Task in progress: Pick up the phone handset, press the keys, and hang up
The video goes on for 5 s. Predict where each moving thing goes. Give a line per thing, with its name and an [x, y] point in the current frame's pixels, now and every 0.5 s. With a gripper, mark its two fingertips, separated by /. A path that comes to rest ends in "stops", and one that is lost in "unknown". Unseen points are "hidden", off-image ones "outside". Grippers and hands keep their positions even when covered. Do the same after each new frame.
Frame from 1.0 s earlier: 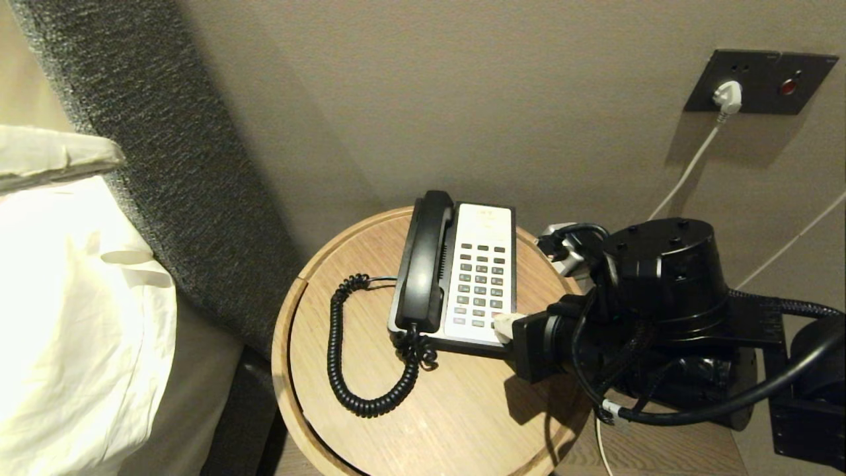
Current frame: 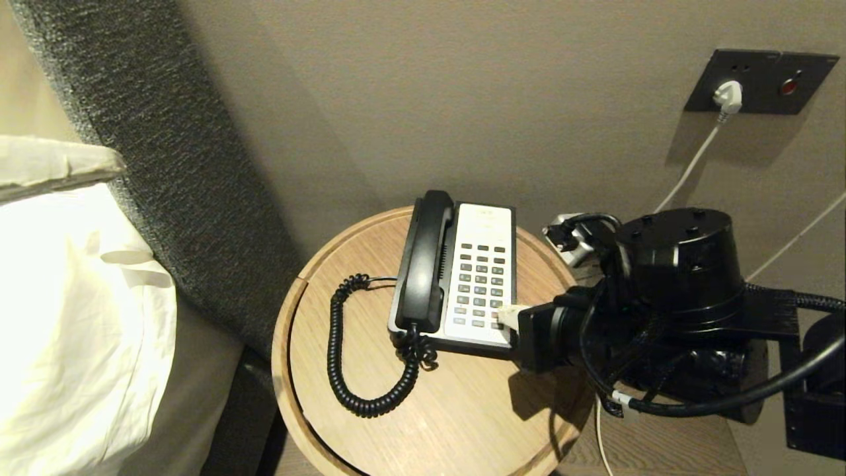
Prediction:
robot's left gripper: [96, 136]/[99, 134] [89, 191]/[93, 189] outside outside outside outside outside outside stops
robot's right gripper: [499, 312]/[501, 312] [532, 271]/[534, 271] [685, 211]/[687, 211] outside outside outside outside stops

